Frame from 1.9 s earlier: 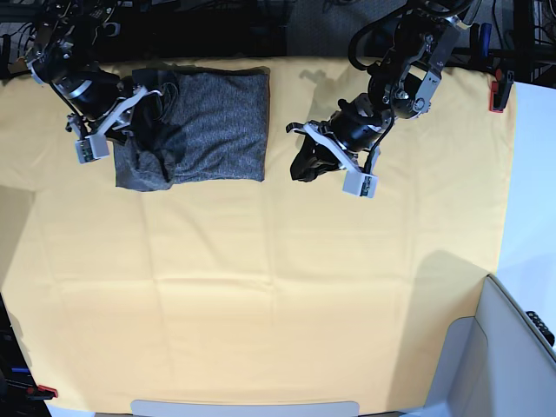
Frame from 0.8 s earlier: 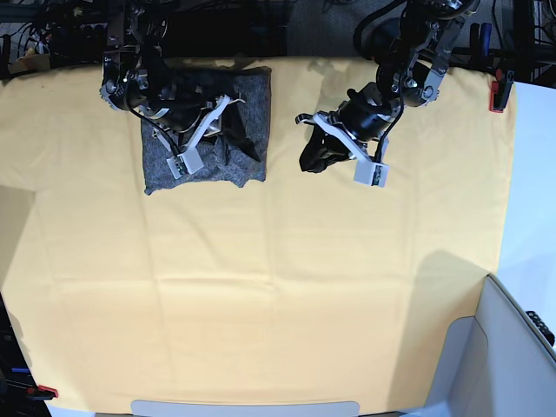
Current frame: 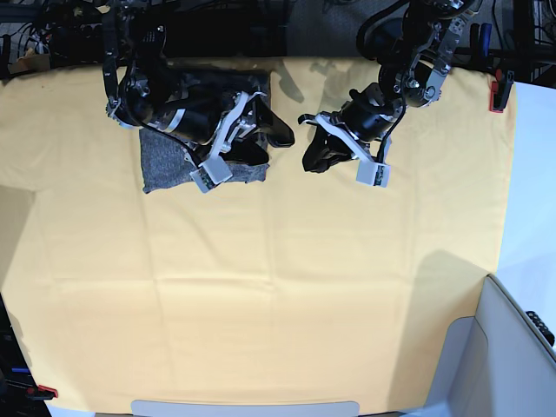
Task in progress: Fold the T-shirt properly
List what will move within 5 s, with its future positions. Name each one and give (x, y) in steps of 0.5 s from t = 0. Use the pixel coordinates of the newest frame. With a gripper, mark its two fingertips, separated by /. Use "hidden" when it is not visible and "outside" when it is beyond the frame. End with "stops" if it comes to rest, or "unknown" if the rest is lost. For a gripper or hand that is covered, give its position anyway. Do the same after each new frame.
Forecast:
grey T-shirt: (206, 127) (206, 127) (206, 127) (206, 127) (206, 127) (214, 124) (224, 122) stops
robot's left gripper: (306, 164)/(305, 163) (306, 164)/(305, 163) (306, 163)/(305, 163) (306, 164)/(305, 163) (306, 158)/(305, 158) (306, 159)/(305, 158) (306, 157)/(305, 157) (303, 146)/(302, 146) (310, 139)/(296, 136) (315, 118)/(301, 115) (306, 104)/(292, 102)
robot's right gripper: (287, 134)/(265, 150) (181, 156)/(176, 158) (219, 132)/(219, 132) (289, 104)/(288, 105) (212, 133)/(212, 133) (263, 94)/(263, 94) (250, 108)/(250, 108) (180, 168)/(162, 164) (178, 174)/(158, 169) (185, 182)/(167, 175) (201, 171)/(192, 168)

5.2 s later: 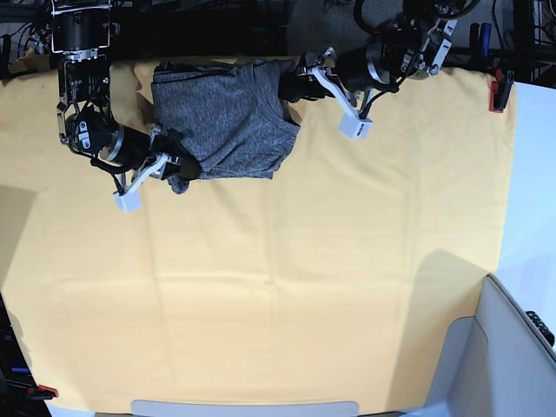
grey T-shirt: (223, 120) (222, 120) (222, 120) (221, 118) (222, 117) (225, 117) (228, 128) (228, 136) (231, 145) (233, 148) (235, 149)
robot's left gripper: (294, 92)/(277, 90) (295, 104)/(282, 107) (294, 92)/(280, 96) (273, 75)/(256, 75) (261, 76)/(253, 76) (265, 89)/(261, 88) (281, 146)/(277, 147) (258, 168)/(254, 168) (257, 191)/(253, 191) (264, 197)/(246, 195) (278, 229)/(260, 228)
robot's right gripper: (200, 166)/(195, 165) (200, 165)/(195, 163) (200, 165)/(194, 163) (200, 165)/(194, 163) (199, 164)/(194, 163) (196, 151)/(192, 151) (182, 132)/(179, 132) (206, 129)/(202, 128) (215, 129)/(211, 128) (213, 135)/(203, 130) (173, 175)/(158, 168)

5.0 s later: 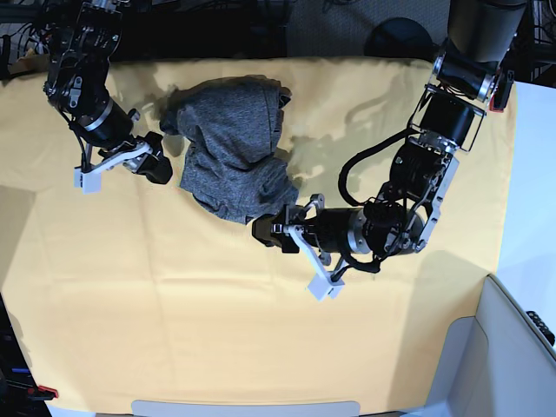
grey T-shirt: (235, 149) (235, 149) (235, 149) (235, 149) (235, 148) (239, 146) (239, 137) (239, 137) (236, 134) stops
robot's left gripper: (278, 229)/(260, 228) (275, 162)/(274, 162) (257, 114)/(255, 114) (315, 113)/(314, 112) (304, 160)/(302, 160) (304, 167)/(302, 167) (291, 161)/(290, 161) (292, 160)/(290, 160) (281, 169)/(279, 168) (282, 170)/(280, 169) (275, 173)/(274, 172)
robot's right gripper: (173, 175)/(158, 168) (197, 177)/(197, 176) (200, 140)/(200, 140) (179, 128)/(178, 128) (212, 152)/(211, 152) (242, 128)/(241, 128) (233, 119)/(233, 119) (209, 128)/(209, 128) (161, 138)/(161, 137) (192, 126)/(192, 126) (230, 127)/(230, 127)

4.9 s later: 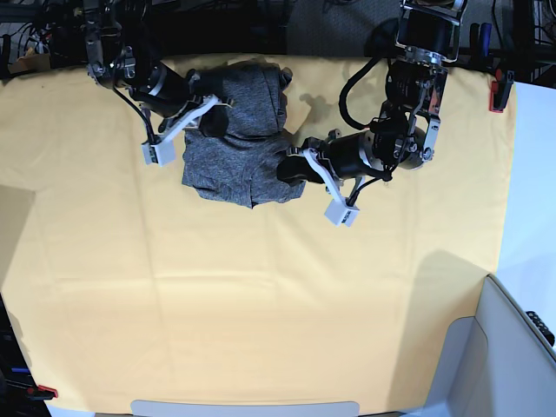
grey T-shirt: (235, 134) (235, 134) (235, 136) (234, 138) (233, 140) (232, 140) (229, 143) (223, 147) (226, 146) (226, 148) (226, 151)
robot's left gripper: (281, 174)/(280, 173) (235, 140)/(234, 140) (247, 167)/(246, 167) (255, 207)/(253, 207) (289, 185)/(287, 184) (268, 116)/(266, 116) (291, 111)/(290, 111) (320, 118)/(318, 118) (281, 104)/(279, 104) (253, 96)/(252, 95) (275, 106)/(274, 106)
robot's right gripper: (228, 124)/(227, 124) (234, 105)/(234, 105) (227, 96)/(227, 96) (217, 119)/(216, 119) (195, 186)/(195, 186) (233, 183)/(232, 183) (209, 175)/(209, 175) (197, 185)/(196, 185) (245, 195)/(245, 195) (245, 173)/(245, 173) (247, 179)/(246, 179)

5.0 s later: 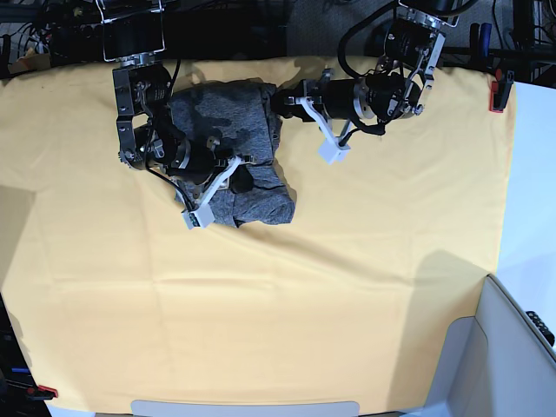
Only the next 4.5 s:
grey T-shirt: (226, 151) (227, 153) (227, 153) (228, 155) (222, 163) (222, 161) (224, 158) stops
robot's left gripper: (275, 106)/(274, 106) (279, 129)/(277, 129) (240, 115)/(239, 114) (247, 112)/(246, 112) (255, 103)/(254, 102) (256, 103)/(255, 103) (335, 170)/(333, 170) (470, 70)/(469, 70) outside outside
robot's right gripper: (247, 179)/(246, 179) (246, 181)/(246, 181) (249, 181)/(248, 181) (244, 184)/(243, 184) (237, 212)/(237, 212) (212, 268)/(211, 268) (115, 252)/(115, 252) (94, 70)/(94, 70) outside outside

